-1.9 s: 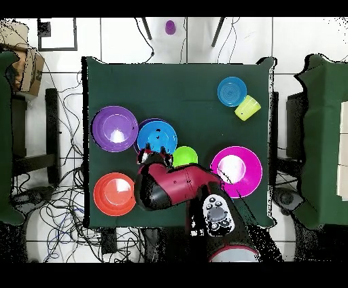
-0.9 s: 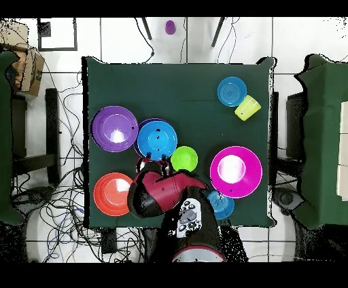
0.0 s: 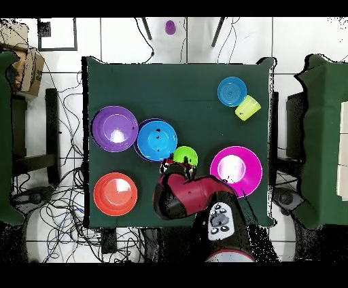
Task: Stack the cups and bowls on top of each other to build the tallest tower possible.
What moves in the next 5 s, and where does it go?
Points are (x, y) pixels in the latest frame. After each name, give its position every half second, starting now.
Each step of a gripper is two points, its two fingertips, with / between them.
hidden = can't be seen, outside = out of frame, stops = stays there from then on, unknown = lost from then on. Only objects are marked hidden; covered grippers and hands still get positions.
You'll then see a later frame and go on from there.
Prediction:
blue bowl: (157, 141) (157, 141) (157, 141) (157, 141) (157, 141) (157, 141) (157, 141) (159, 141) (165, 142) stops
gripper: (175, 154)/(185, 156) (183, 152)/(193, 154) (173, 144)/(183, 145) (169, 142)/(179, 143) (174, 143)/(184, 144) (175, 143)/(185, 144) (175, 143)/(185, 144) (178, 144)/(188, 145) (185, 145)/(195, 145) stops

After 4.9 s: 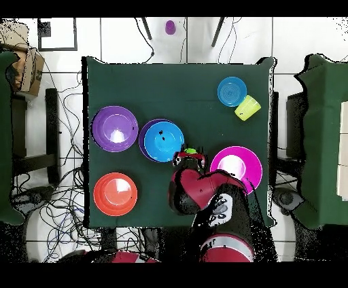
small green bowl: (190, 161) (190, 162) (195, 166) (197, 167) (198, 165) (198, 162) (198, 159) (195, 156) (192, 159) (186, 160) (157, 156)
blue bowl: (164, 141) (165, 143) (171, 147) (170, 152) (168, 158) (167, 161) (171, 152) (165, 142) (159, 135) stops
dark purple bowl: (160, 140) (161, 140) (170, 141) (169, 146) (165, 152) (160, 155) (165, 144) (163, 135) (160, 132) stops
gripper: (186, 144)/(197, 145) (182, 150)/(192, 151) (180, 160)/(190, 159) (179, 164)/(188, 163) (179, 164)/(188, 162) (186, 159)/(188, 158) (186, 159)/(186, 159) (182, 154)/(182, 154) (181, 156)/(181, 156) (173, 156)/(173, 156) (146, 149)/(146, 149)

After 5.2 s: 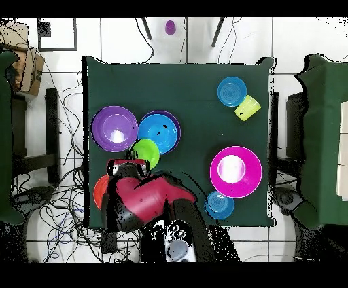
small green bowl: (145, 155) (136, 157) (137, 155) (123, 143) (115, 132) (124, 127) (132, 127) (131, 127) (127, 123) (124, 120) (127, 121)
gripper: (130, 151)/(130, 151) (122, 152)/(122, 152) (124, 149)/(124, 149) (109, 136)/(109, 136) (99, 123)/(99, 123) (110, 117)/(110, 117) (121, 117)/(121, 117) (120, 117)/(120, 117) (113, 113)/(113, 113) (110, 110)/(110, 110) (113, 111)/(113, 111)

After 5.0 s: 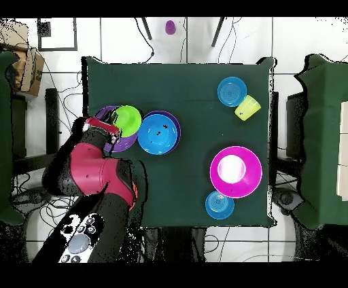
small green bowl: (127, 121) (130, 124) (129, 125) (125, 125) (123, 125) (122, 125) (122, 125) (115, 127) (118, 129) stops
gripper: (114, 111)/(114, 111) (117, 115)/(117, 115) (117, 115)/(117, 115) (112, 115)/(112, 115) (110, 115)/(110, 115) (109, 115)/(109, 115) (108, 115)/(111, 116) (103, 113)/(115, 118) (103, 113)/(115, 118) (99, 111)/(111, 116) (101, 102)/(115, 109)

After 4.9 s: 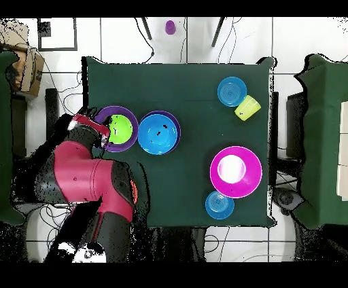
gripper: (97, 107)/(110, 114) (144, 83)/(158, 91) (158, 97)/(172, 103) (131, 114)/(144, 117) (139, 118)/(151, 121) (147, 127)/(160, 131) (128, 131)/(140, 133) (130, 131)/(142, 133) (140, 136)/(151, 138) (136, 138)/(148, 140) (139, 130)/(150, 132)

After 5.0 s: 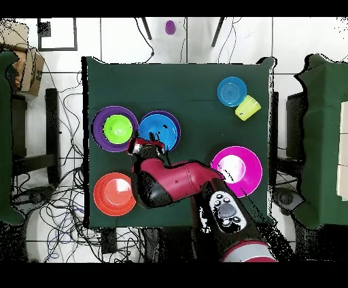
blue bowl: (158, 134) (158, 134) (158, 134) (158, 134) (158, 134) (158, 134) (158, 134) (158, 134) (165, 136) stops
gripper: (139, 130)/(150, 132) (146, 128)/(156, 130) (141, 128)/(152, 131) (143, 129)/(154, 131) (156, 129)/(166, 132) (159, 127)/(170, 129) (156, 131)/(166, 133) (158, 134)/(168, 136) (162, 137)/(171, 140) (166, 136)/(175, 139) (171, 136)/(181, 139)

